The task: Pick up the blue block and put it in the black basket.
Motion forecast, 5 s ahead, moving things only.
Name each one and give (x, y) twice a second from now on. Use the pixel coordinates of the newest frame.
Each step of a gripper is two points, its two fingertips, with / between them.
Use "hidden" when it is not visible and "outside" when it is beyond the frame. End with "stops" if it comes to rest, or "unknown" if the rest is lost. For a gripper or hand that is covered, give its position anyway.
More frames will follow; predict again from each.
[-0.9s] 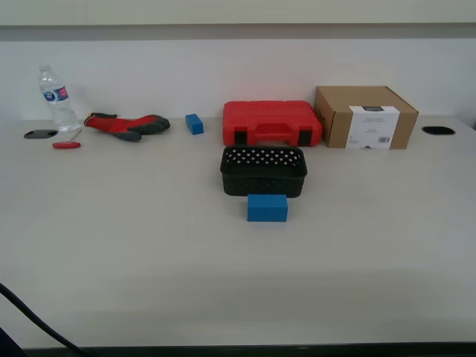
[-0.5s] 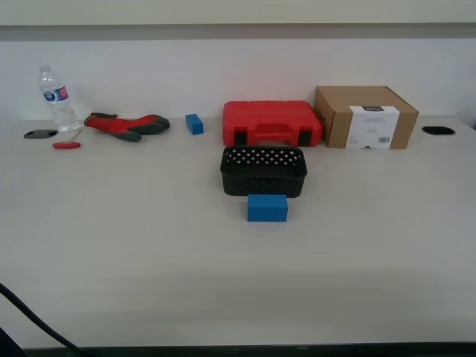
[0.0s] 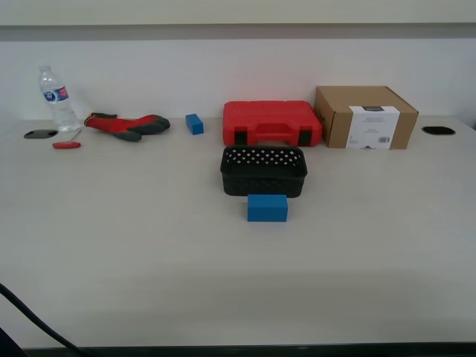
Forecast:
robot's left gripper: outside (212, 120)/(212, 120) (261, 190)/(261, 190) (282, 204)/(282, 204) (270, 197)/(272, 220) (277, 219)/(277, 220) (274, 216)/(279, 229) (274, 212)/(280, 225) (283, 232)/(283, 232) (287, 185)/(287, 185) (287, 185)/(287, 185)

